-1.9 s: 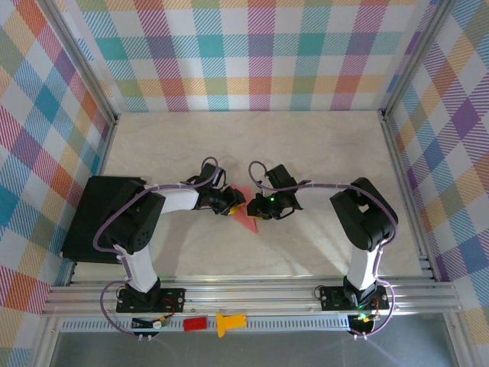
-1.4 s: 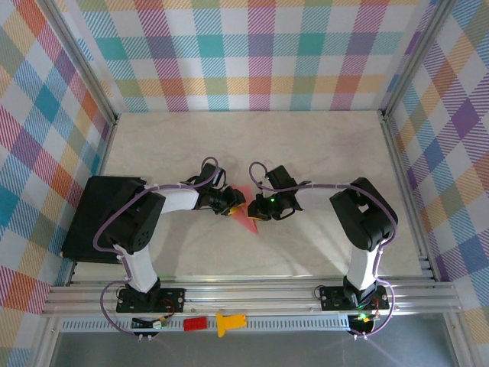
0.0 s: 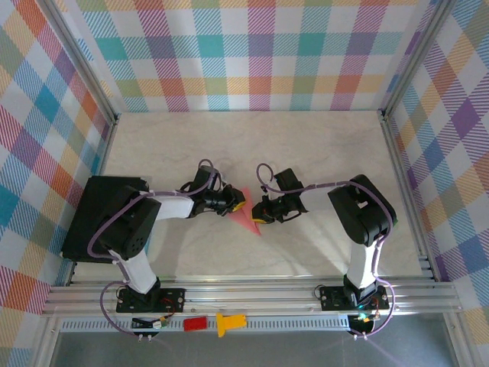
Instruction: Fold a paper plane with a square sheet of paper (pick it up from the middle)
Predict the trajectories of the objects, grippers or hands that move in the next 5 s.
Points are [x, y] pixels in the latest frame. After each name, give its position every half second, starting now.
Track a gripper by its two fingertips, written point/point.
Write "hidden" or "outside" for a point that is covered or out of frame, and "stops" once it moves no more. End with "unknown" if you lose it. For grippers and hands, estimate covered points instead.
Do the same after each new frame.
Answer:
robot's left gripper: [244, 202]/[246, 201] [248, 202]/[249, 201] [248, 203]/[249, 201] [247, 203]/[249, 201] [246, 204]/[248, 203] [246, 203]/[248, 202] [247, 201]/[248, 200] [250, 206]/[252, 205] [252, 209]/[253, 208] [251, 213]/[252, 212] [252, 213]/[252, 212]

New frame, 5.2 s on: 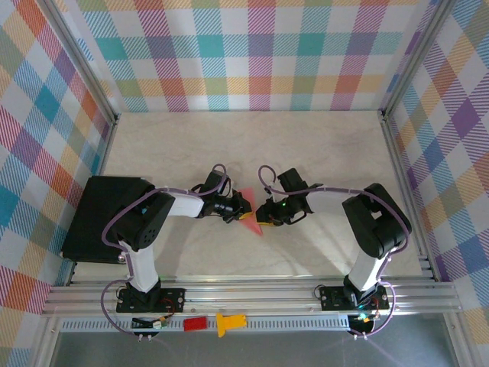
robot's left gripper: [252, 213]/[252, 212] [252, 213]/[253, 212] [252, 213]/[254, 211] [253, 211]/[255, 209] [253, 211]/[256, 209] [253, 211]/[256, 208] [253, 211]/[256, 208] [253, 211]/[256, 208] [253, 211]/[256, 208] [248, 201]/[251, 199] [248, 205]/[250, 203]
robot's right gripper: [255, 222]/[259, 223] [259, 229]/[261, 230] [259, 230]/[260, 231] [259, 232]/[260, 232] [258, 232]/[260, 233] [259, 222]/[263, 223] [251, 224]/[252, 225] [249, 227]/[251, 227] [250, 228]/[251, 228] [255, 231]/[257, 231] [254, 226]/[257, 227]

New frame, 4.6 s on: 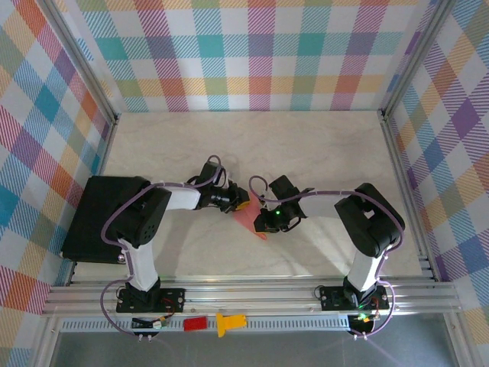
robot's left gripper: [248, 203]/[251, 201] [248, 205]/[250, 203] [248, 205]/[250, 203] [248, 204]/[250, 203] [252, 207]/[253, 206] [249, 211]/[249, 211] stops
robot's right gripper: [255, 231]/[257, 231] [252, 221]/[257, 221] [252, 217]/[253, 218] [254, 220]/[255, 221] [254, 220]/[255, 221] [252, 218]/[253, 218] [252, 223]/[253, 223] [259, 231]/[259, 231] [267, 242]/[267, 242] [262, 231]/[263, 231] [259, 228]/[259, 228]

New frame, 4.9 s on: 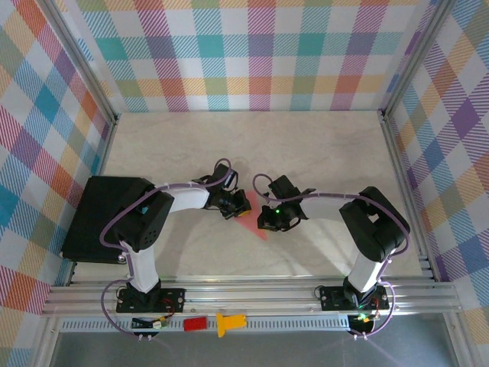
pink folded paper: [248, 212] [248, 212] [247, 210] [247, 209] [248, 209] [248, 209] [246, 203] [246, 189] [247, 181] [247, 180] [240, 180]
robot's left gripper: [248, 211]/[249, 210] [248, 209]/[249, 209] [239, 198]/[241, 197] [222, 183]/[224, 181] [214, 190]/[222, 184] [222, 202]/[231, 193] [228, 198]/[235, 189] [245, 189]/[250, 180] [252, 189]/[255, 184] [252, 188]/[253, 186] [249, 184]/[250, 184]
robot's right gripper: [259, 228]/[259, 228] [260, 228]/[260, 228] [260, 228]/[260, 228] [257, 225]/[259, 226] [254, 201]/[261, 203] [253, 204]/[258, 206] [252, 197]/[252, 197] [253, 179]/[253, 179] [253, 175]/[253, 175] [255, 176]/[257, 178] [264, 171]/[274, 179]

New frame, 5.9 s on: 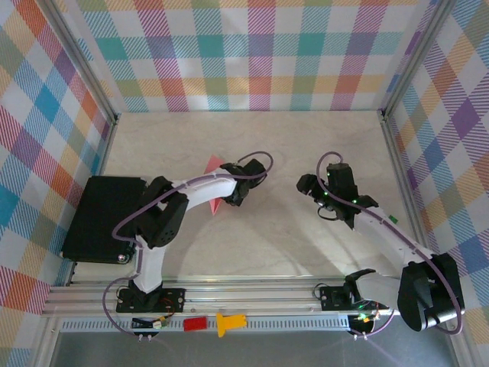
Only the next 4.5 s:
pink folded paper: [216, 182] [233, 190] [234, 192] [240, 199] [243, 202] [246, 201] [246, 199] [247, 199] [254, 208] [255, 208]
robot's left gripper: [223, 191]/[224, 192] [235, 199]/[236, 200] [235, 201]/[240, 204] [246, 205]/[256, 209] [247, 205]/[257, 210] [244, 186]/[260, 190] [202, 199]/[219, 193] [205, 199]/[222, 192] [214, 199]/[230, 193] [238, 210]/[246, 206]
robot's right gripper: [302, 183]/[318, 193] [306, 183]/[322, 195] [306, 183]/[322, 194] [307, 182]/[322, 194] [307, 182]/[322, 194] [299, 189]/[313, 199] [252, 193]/[267, 198] [256, 195]/[263, 198] [264, 202]/[266, 204] [264, 202]/[270, 206]

